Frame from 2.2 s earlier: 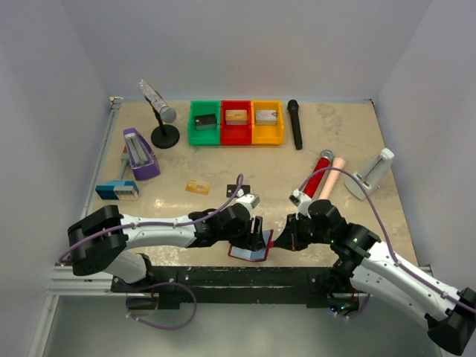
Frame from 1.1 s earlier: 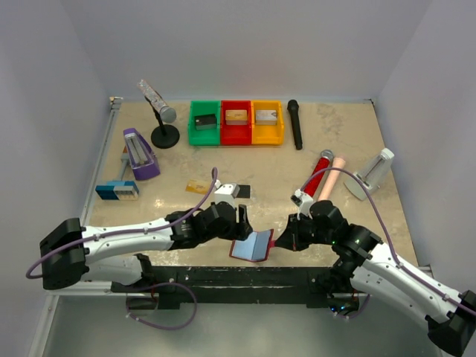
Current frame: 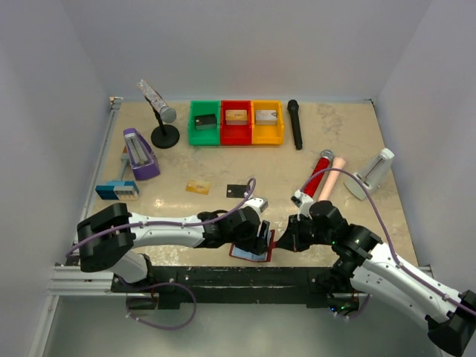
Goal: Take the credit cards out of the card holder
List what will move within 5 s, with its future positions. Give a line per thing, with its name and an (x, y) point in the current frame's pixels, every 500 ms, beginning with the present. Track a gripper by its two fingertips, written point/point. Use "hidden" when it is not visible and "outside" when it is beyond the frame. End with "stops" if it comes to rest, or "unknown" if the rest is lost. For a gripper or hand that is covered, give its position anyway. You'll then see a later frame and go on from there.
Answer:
robot's left gripper: (252, 243)/(267, 249) (246, 238)/(262, 244) (242, 236)/(260, 241) (242, 234)/(261, 240) (243, 235)/(260, 240) (243, 238)/(252, 241) (240, 241)/(241, 242) (239, 242)/(239, 242) (228, 242)/(229, 242) (241, 241)/(241, 241) (243, 243)/(243, 243)
robot's right gripper: (277, 244)/(277, 244) (277, 244)/(277, 244) (278, 244)/(278, 244) (278, 244)/(278, 244) (280, 245)/(285, 244) (283, 233)/(285, 233) (265, 246)/(265, 246) (263, 242)/(263, 242) (263, 238)/(267, 238) (256, 233)/(261, 234) (253, 236)/(258, 237)

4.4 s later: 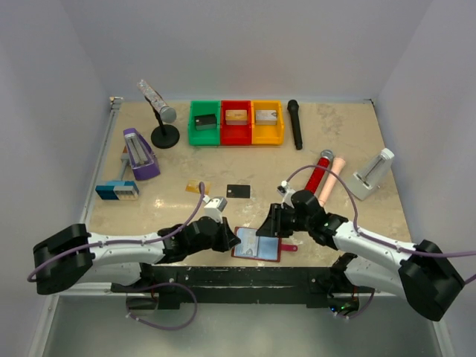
robot's right gripper: (256, 233)/(262, 233) (253, 236)/(258, 237) (254, 239)/(259, 240) (254, 239)/(258, 239) (252, 240)/(256, 241) stops

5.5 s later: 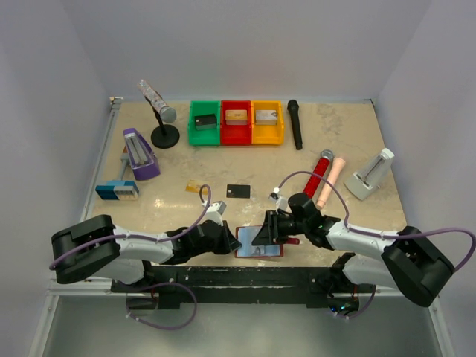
silver credit card: (257, 242) (258, 242) (259, 242) (260, 242) (262, 242) (265, 244) (264, 251) (264, 257) (263, 259) (261, 257) (250, 234)
robot's left gripper: (240, 243)/(240, 243) (239, 243)/(239, 243) (237, 243)/(237, 243) (236, 243)/(236, 243) (235, 244)/(235, 244) (232, 244)/(232, 244) (231, 230)/(242, 232) (242, 231)/(247, 243) (250, 246)/(251, 257) (252, 255)/(252, 255) (241, 233)/(241, 233)
robot's right gripper: (252, 243)/(256, 243) (254, 243)/(257, 243) (255, 244)/(258, 243) (256, 243)/(258, 243) (259, 243)/(260, 243) (263, 243)/(263, 243) (267, 237)/(267, 237) (265, 261)/(265, 261) (262, 262)/(262, 262) (261, 264)/(262, 262) (261, 247)/(265, 236)

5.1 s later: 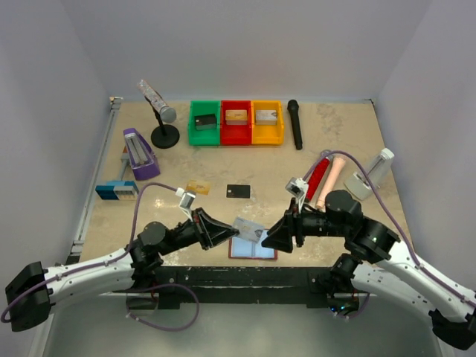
silver credit card: (248, 230) (241, 218) (240, 215) (242, 216) (245, 216) (263, 198) (270, 191) stops
robot's left gripper: (238, 229)/(238, 229) (232, 219)/(232, 219) (231, 217)/(231, 217) (233, 218)/(233, 218) (233, 217)/(232, 219) (205, 204)/(210, 212) (196, 219)/(208, 224) (195, 225)/(209, 229) (196, 226)/(211, 230) stops
robot's right gripper: (261, 243)/(266, 233) (255, 231)/(262, 226) (251, 221)/(255, 218) (251, 219)/(252, 217) (252, 218)/(252, 218) (272, 194)/(272, 194) (277, 189)/(277, 189) (274, 188)/(274, 188) (274, 187)/(274, 187) (275, 186)/(278, 187) (276, 186)/(281, 188)

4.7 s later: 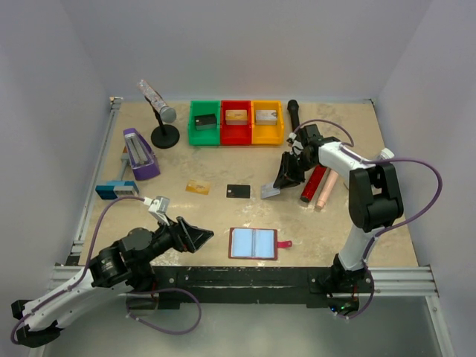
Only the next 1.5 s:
robot's left gripper: (197, 228)/(212, 232) (198, 228)/(213, 232) (195, 228)/(211, 230) (177, 232)/(198, 227)
robot's right gripper: (275, 186)/(279, 188) (279, 184)/(284, 186) (282, 180)/(289, 181) (271, 228)/(280, 223)

